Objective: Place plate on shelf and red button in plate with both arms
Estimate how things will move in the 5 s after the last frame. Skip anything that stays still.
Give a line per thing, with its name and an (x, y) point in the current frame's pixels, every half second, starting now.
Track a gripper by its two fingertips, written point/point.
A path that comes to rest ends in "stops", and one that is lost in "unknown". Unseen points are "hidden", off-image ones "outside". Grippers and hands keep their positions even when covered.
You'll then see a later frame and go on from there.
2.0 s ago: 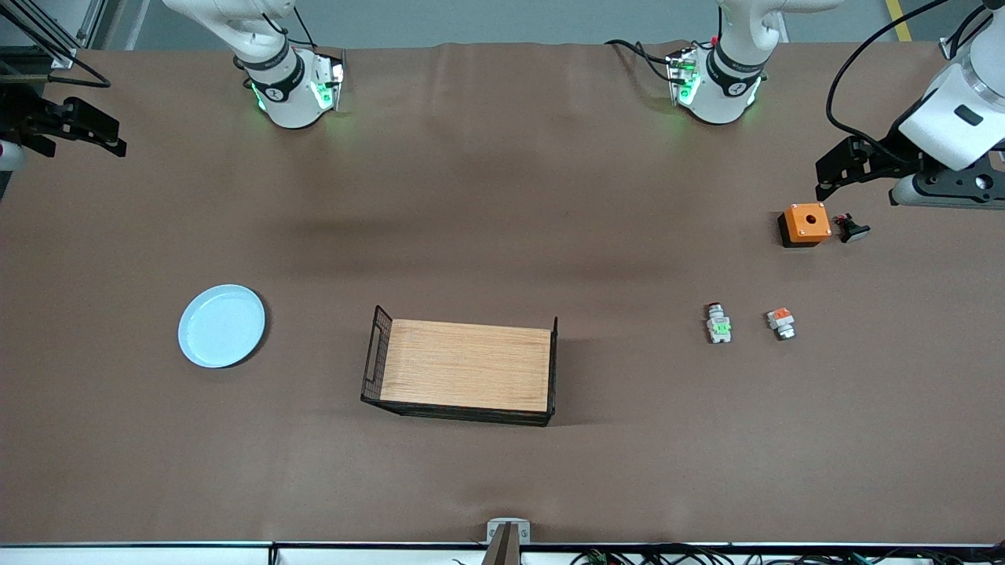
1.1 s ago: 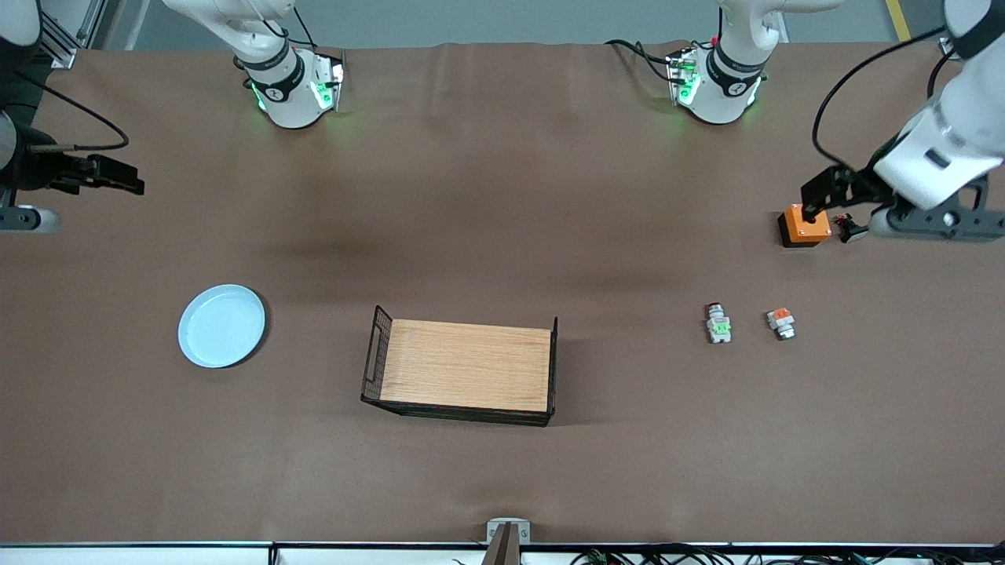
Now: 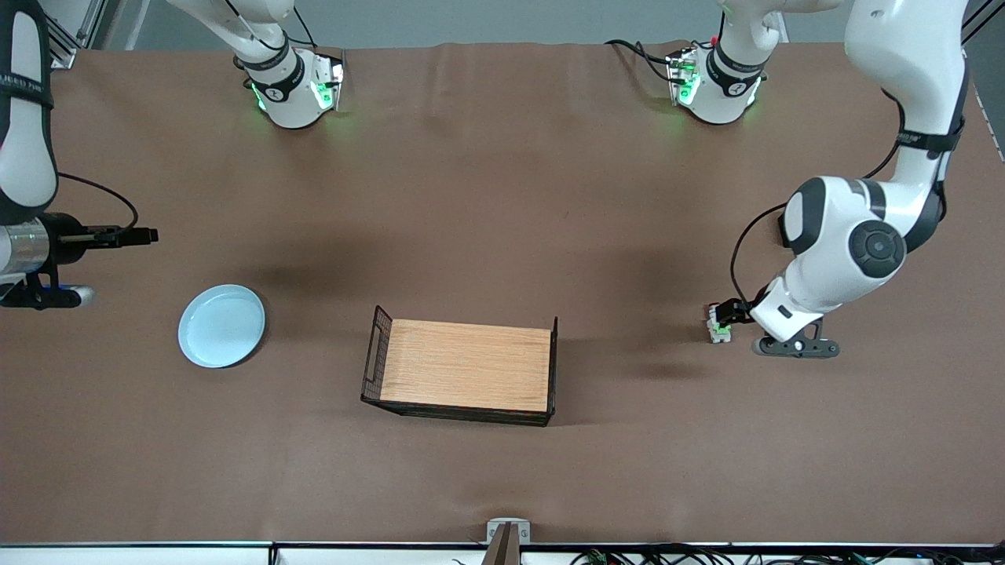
light blue plate: (221, 325) (221, 325) (221, 325) (221, 325) (221, 325) (221, 325) (221, 325) (221, 325) (224, 323) (228, 308) (231, 295)
robot's left gripper: (722, 324)/(767, 327) (705, 328)/(747, 331) (697, 324)/(737, 328) (695, 322)/(735, 327) (702, 324)/(738, 328) (710, 327)/(727, 328) (705, 332)/(723, 333) (707, 336)/(725, 335) (697, 337)/(715, 332) (698, 348)/(711, 333) (707, 347)/(716, 327)
robot's right gripper: (107, 235)/(154, 235) (105, 258)/(153, 258) (130, 313)/(172, 300) (157, 328)/(195, 314) (154, 352)/(189, 329) (158, 352)/(191, 331) (168, 347)/(191, 333) (173, 343)/(191, 332) (184, 336)/(188, 333) (190, 325)/(191, 324) (192, 305)/(193, 305)

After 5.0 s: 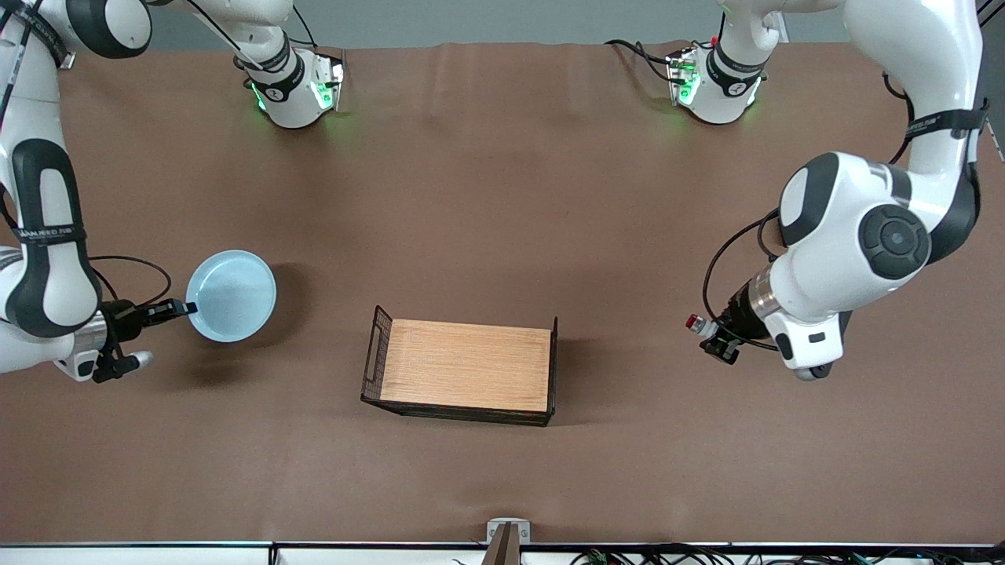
light blue plate: (231, 295) (251, 285) (271, 274) (325, 294) (385, 316) (431, 314) (457, 312) (464, 320) (466, 332) (466, 347) (468, 354)
red button with white-green body: (708, 330) (714, 317) (721, 305) (720, 304) (700, 312) (664, 319) (633, 318) (613, 316) (596, 314) stops
robot's left gripper: (707, 347)/(716, 327) (723, 338)/(728, 316) (726, 325)/(732, 301) (715, 319)/(721, 296) (709, 334)/(710, 309) (668, 339)/(668, 313) (642, 338)/(642, 313) (611, 339)/(611, 315) (599, 335)/(600, 311) stops
robot's right gripper: (192, 306)/(193, 306) (182, 274)/(184, 274) (204, 253)/(206, 253) (283, 264)/(285, 265) (349, 272)/(350, 274) (402, 272)/(403, 274) (427, 268)/(429, 270) (436, 276)/(437, 278) (439, 289)/(440, 291) (439, 308)/(440, 309) (439, 315)/(441, 317)

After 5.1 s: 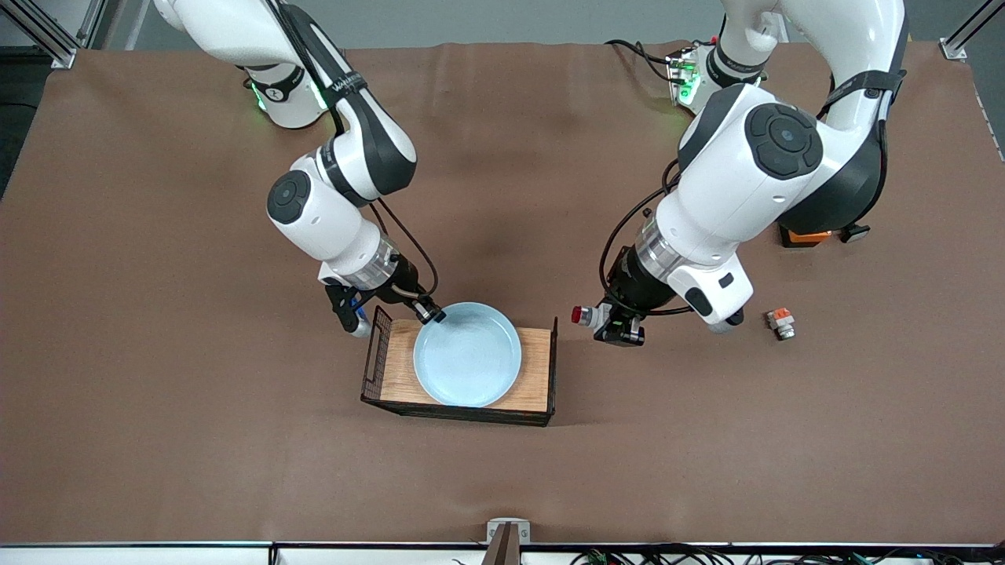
red button with white-green body: (595, 315) (601, 321) (609, 325) (609, 324) (568, 316) (517, 326) (491, 336) (484, 346) (480, 355) (482, 362) (485, 365)
robot's left gripper: (599, 337)/(600, 313) (610, 343)/(610, 318) (615, 345)/(615, 321) (619, 345)/(618, 321) (566, 334)/(569, 311) (519, 346)/(523, 325) (489, 351)/(495, 333) (484, 363)/(489, 345) (479, 365)/(485, 348) (485, 371)/(501, 332) (543, 338)/(569, 295)
robot's right gripper: (440, 316)/(441, 317) (442, 322)/(444, 325) (433, 311)/(446, 330) (412, 281)/(436, 315) (347, 231)/(380, 266) (245, 221)/(294, 239) (145, 217)/(199, 226) (84, 216)/(142, 220) (55, 205)/(119, 207) stops

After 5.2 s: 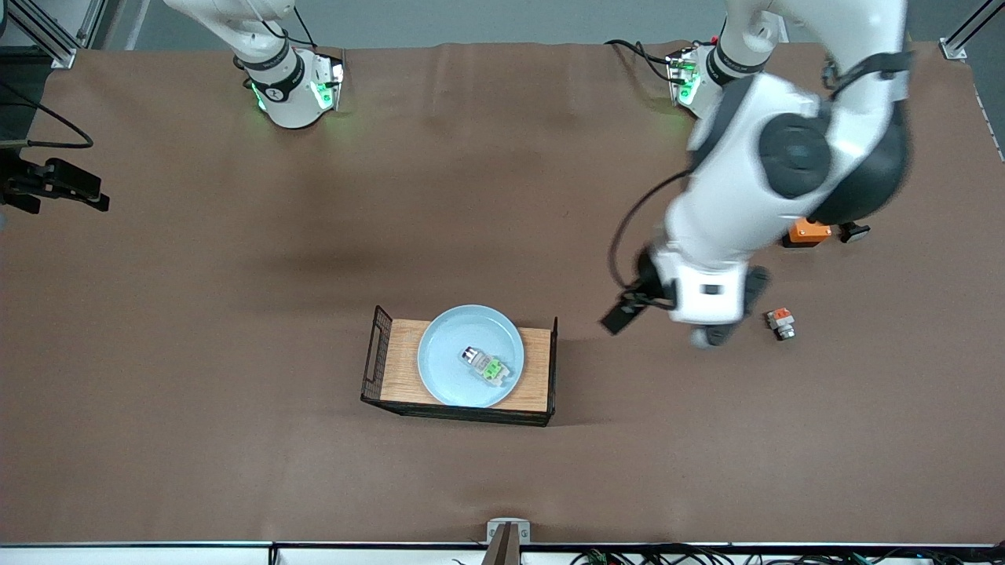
robot's left gripper: (603, 324)/(638, 284) (755, 309)/(807, 289) (771, 305)/(829, 293) (802, 264)/(867, 264) (833, 249)/(898, 252) (829, 223)/(895, 226) (811, 199)/(875, 203) (794, 189)/(859, 194) (791, 173)/(856, 181) stops

